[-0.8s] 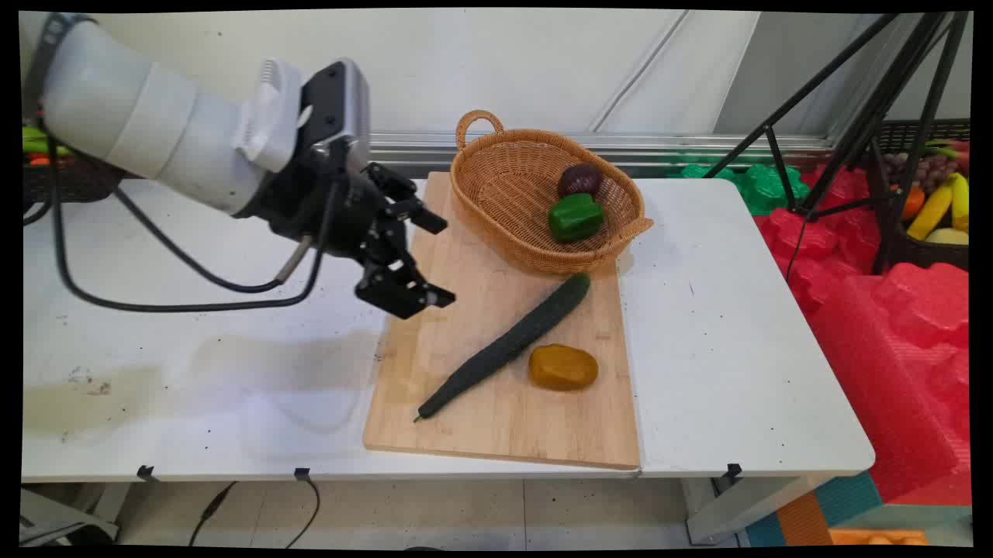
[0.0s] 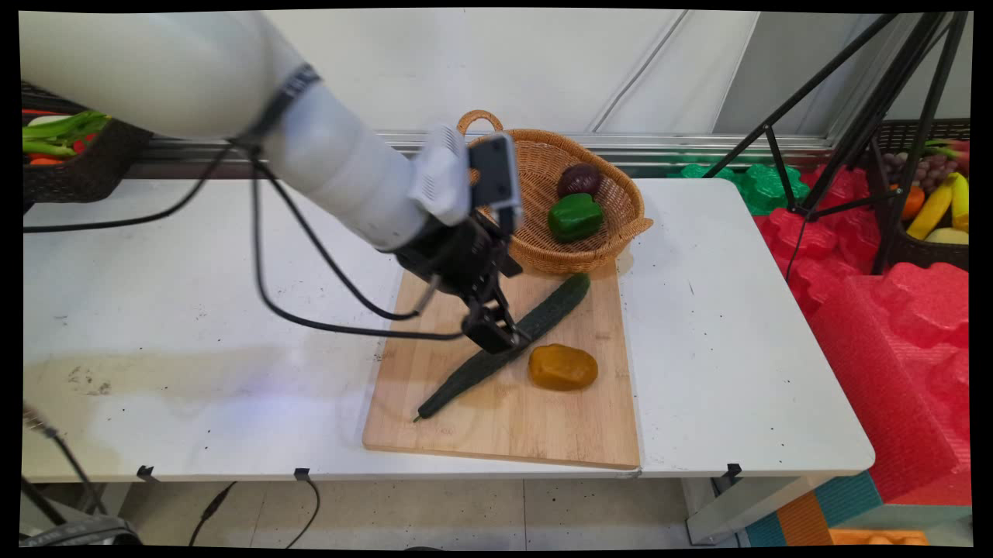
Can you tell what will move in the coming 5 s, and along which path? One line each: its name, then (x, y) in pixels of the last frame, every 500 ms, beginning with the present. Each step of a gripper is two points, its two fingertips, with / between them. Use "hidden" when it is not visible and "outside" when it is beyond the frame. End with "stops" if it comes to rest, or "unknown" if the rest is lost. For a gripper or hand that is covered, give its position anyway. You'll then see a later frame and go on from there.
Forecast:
yellow-brown potato: (562, 367) (562, 367) (562, 367) (563, 366) (583, 327) (608, 215) (577, 178) (541, 146) (506, 115) (507, 144) (508, 165)
robot gripper: (523, 341)/(520, 270) (538, 366)/(535, 297) (554, 391)/(551, 325) (559, 388)/(558, 348) (582, 349)/(577, 308) (615, 234)/(598, 196) (587, 194)/(566, 162) (555, 160)/(530, 134) (523, 126)/(495, 105) (525, 154)/(496, 136) (532, 174)/(493, 153)

